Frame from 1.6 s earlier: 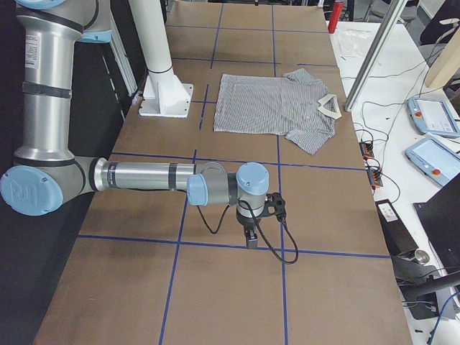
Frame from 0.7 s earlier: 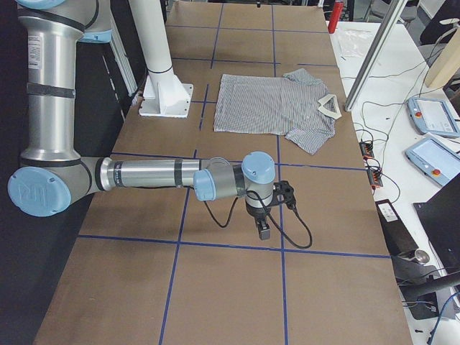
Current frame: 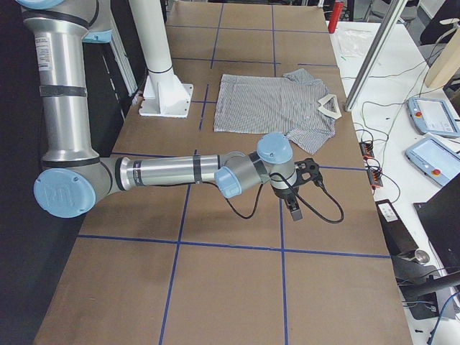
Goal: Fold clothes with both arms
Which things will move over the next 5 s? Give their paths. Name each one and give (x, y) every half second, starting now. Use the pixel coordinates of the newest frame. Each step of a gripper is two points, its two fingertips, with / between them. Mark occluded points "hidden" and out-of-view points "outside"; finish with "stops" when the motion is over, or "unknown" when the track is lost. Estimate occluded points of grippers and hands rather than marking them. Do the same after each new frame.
robot's right gripper: (287, 195)/(297, 217) (307, 163)/(316, 184) (320, 122)/(325, 140) (322, 118)/(325, 134) (318, 136)/(321, 150) (314, 143)/(316, 155) (311, 145)/(314, 155) (311, 147)/(313, 157) (310, 148)/(312, 158) (311, 149)/(312, 156) (313, 149)/(313, 149)

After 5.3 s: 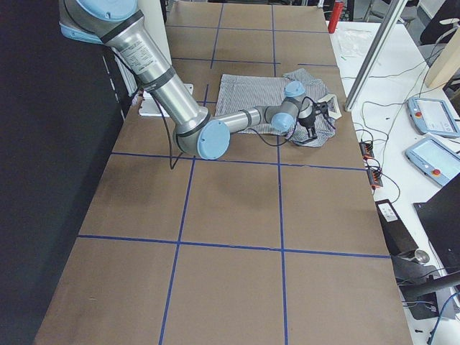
robot's left gripper: outside/(285, 2) outside/(285, 2) outside/(285, 2) outside/(286, 2) (296, 4)/(289, 10) (299, 30)/(296, 35) (304, 49)/(306, 54) (304, 61)/(306, 66) (306, 67)/(307, 72) stops
robot's right gripper: (315, 138)/(315, 138) (316, 118)/(316, 118) (312, 111)/(312, 111) (313, 104)/(313, 110) (325, 96)/(327, 108) (328, 117)/(335, 132) (326, 127)/(333, 142) (325, 130)/(332, 145) stops

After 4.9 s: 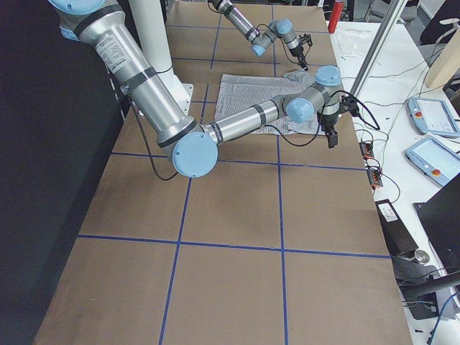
robot's left gripper: (306, 67)/(307, 72) (305, 68)/(306, 73) (305, 69)/(305, 73) (305, 71)/(305, 72) (306, 71)/(306, 72) (311, 72)/(311, 72) (308, 81)/(308, 81) (307, 86)/(307, 86) (307, 79)/(308, 86) (293, 65)/(291, 72) (268, 54)/(264, 59)
robot's right gripper: (324, 132)/(331, 147) (324, 133)/(331, 148) (323, 133)/(330, 149) (323, 133)/(330, 149) (324, 134)/(330, 149) (324, 133)/(330, 149) (323, 133)/(330, 148) (322, 132)/(329, 147) (319, 127)/(325, 142) (291, 108)/(292, 123) (242, 106)/(239, 121)

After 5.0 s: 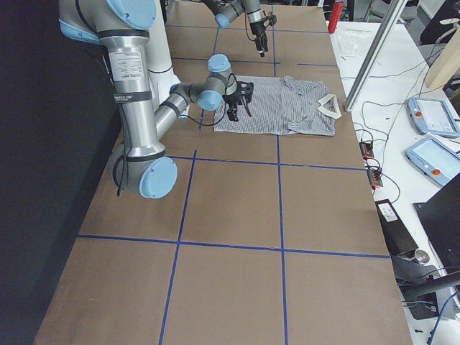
robot's left gripper: (266, 54)/(262, 59) (236, 64)/(235, 68) (228, 72)/(227, 76) (227, 73)/(227, 77) (227, 74)/(226, 78) (226, 75)/(225, 78) stops
robot's right gripper: (240, 106)/(236, 121) (223, 110)/(218, 124) (223, 110)/(218, 124) (223, 109)/(218, 124) (223, 109)/(218, 124) (223, 109)/(218, 124) (223, 109)/(218, 123) (223, 109)/(218, 123) (223, 110)/(218, 124) (222, 118)/(217, 129) (220, 121)/(216, 130)

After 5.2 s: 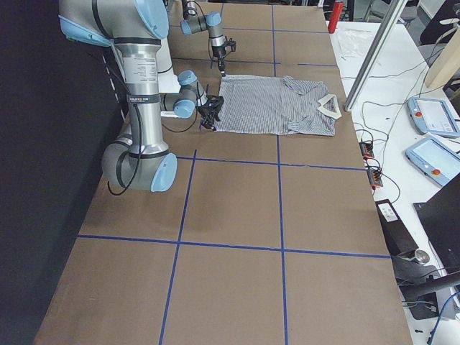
striped polo shirt: (275, 105) (275, 105) (275, 105) (275, 105) (275, 105) (275, 105) (275, 105) (275, 104) (275, 103) (255, 98) (256, 98)
robot's left gripper: (224, 78)/(224, 78) (224, 78)/(224, 78) (224, 78)/(224, 78) (224, 78)/(224, 78) (224, 78)/(224, 78) (224, 78)/(224, 78) (224, 78)/(224, 78) (224, 78)/(224, 78) (219, 70)/(219, 70) (209, 40)/(209, 40) (226, 37)/(226, 37)
robot's right gripper: (219, 122)/(215, 130) (218, 124)/(215, 131) (219, 124)/(216, 131) (219, 125)/(216, 132) (219, 126)/(216, 132) (219, 127)/(217, 131) (219, 127)/(217, 131) (219, 127)/(219, 128) (220, 115)/(220, 115) (208, 93)/(208, 93) (225, 88)/(225, 89)

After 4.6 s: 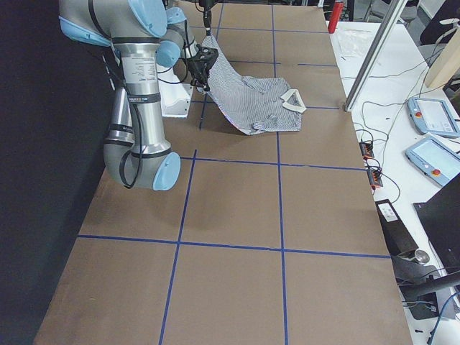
striped polo shirt: (251, 97) (257, 98) (264, 100) (270, 101) (271, 103) stops
robot's left gripper: (210, 37)/(210, 38) (232, 36)/(232, 37) (259, 43)/(259, 43) (278, 52)/(278, 52) (287, 64)/(287, 64) (286, 67)/(286, 68) (277, 60)/(276, 66) (253, 65)/(253, 70) (245, 74)/(245, 78) (244, 77)/(245, 80) (243, 79)/(243, 82)
robot's right gripper: (209, 91)/(208, 91) (232, 89)/(232, 89) (267, 92)/(267, 92) (291, 106)/(291, 106) (296, 119)/(296, 119) (293, 123)/(293, 123) (295, 113)/(292, 122) stops

